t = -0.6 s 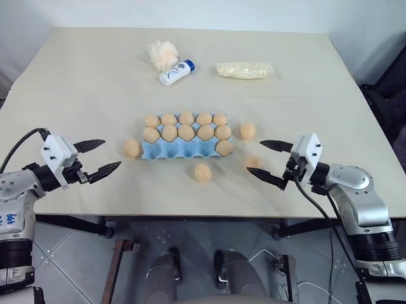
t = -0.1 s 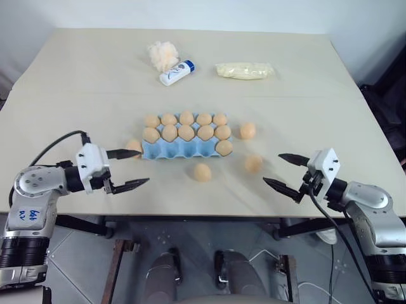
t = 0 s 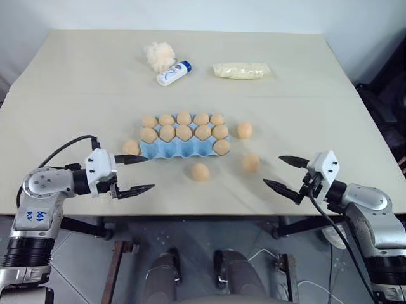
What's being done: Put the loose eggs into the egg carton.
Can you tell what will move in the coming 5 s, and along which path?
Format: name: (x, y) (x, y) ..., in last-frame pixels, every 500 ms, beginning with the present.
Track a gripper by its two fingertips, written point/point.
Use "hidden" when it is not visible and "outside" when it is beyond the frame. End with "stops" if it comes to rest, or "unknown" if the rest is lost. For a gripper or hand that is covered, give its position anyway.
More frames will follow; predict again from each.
brown egg: (251, 163) (236, 151) (221, 138) (206, 136) (204, 141) (201, 145) (200, 145) (200, 145) (200, 145) (201, 145) (204, 146)
brown egg: (245, 130) hidden hidden (246, 130) (244, 130) (242, 129) (240, 129) (232, 118) (207, 126) (183, 147) (185, 147)
left gripper: (148, 158)/(155, 185) (148, 158)/(156, 184) (148, 158)/(156, 183) (150, 157)/(159, 182) (155, 154)/(165, 181) (157, 151)/(168, 178) (153, 149)/(165, 176) (143, 147)/(157, 173) (134, 148)/(150, 172) (133, 150)/(149, 173) (145, 148)/(159, 173)
right gripper: (278, 157)/(263, 179) (249, 144)/(236, 163) (219, 130)/(210, 147) (213, 128)/(203, 144) (247, 134)/(233, 152) (267, 132)/(250, 150) (245, 115)/(228, 129) (235, 114)/(222, 125) (211, 116)/(200, 133) (203, 132)/(192, 156) (263, 149)/(250, 173)

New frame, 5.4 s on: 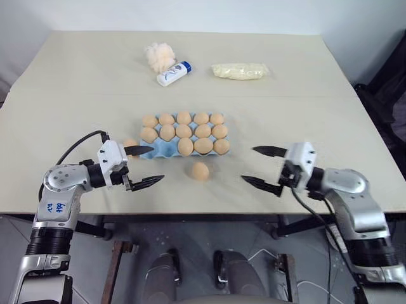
brown egg: (200, 172) (202, 171) (198, 172) (183, 159) (167, 151) (161, 148) (166, 147) (167, 147) (167, 146) stops
brown egg: (130, 149) (132, 147) (129, 148) (128, 148) (128, 149) (125, 149) (130, 148) (129, 147) (126, 144) (124, 143) (148, 144)
left gripper: (154, 149)/(165, 175) (144, 155)/(155, 182) (135, 158)/(149, 184) (123, 159)/(140, 182) (108, 160)/(129, 180) (74, 172)/(100, 186) (105, 145)/(129, 159) (120, 134)/(142, 144) (115, 135)/(138, 143) (127, 133)/(138, 137) (155, 134)/(164, 142)
right gripper: (251, 148)/(240, 175) (205, 159)/(198, 185) (189, 163)/(185, 179) (186, 147)/(180, 166) (191, 131)/(182, 159) (235, 152)/(227, 181) (233, 150)/(225, 179) (232, 150)/(222, 180) stops

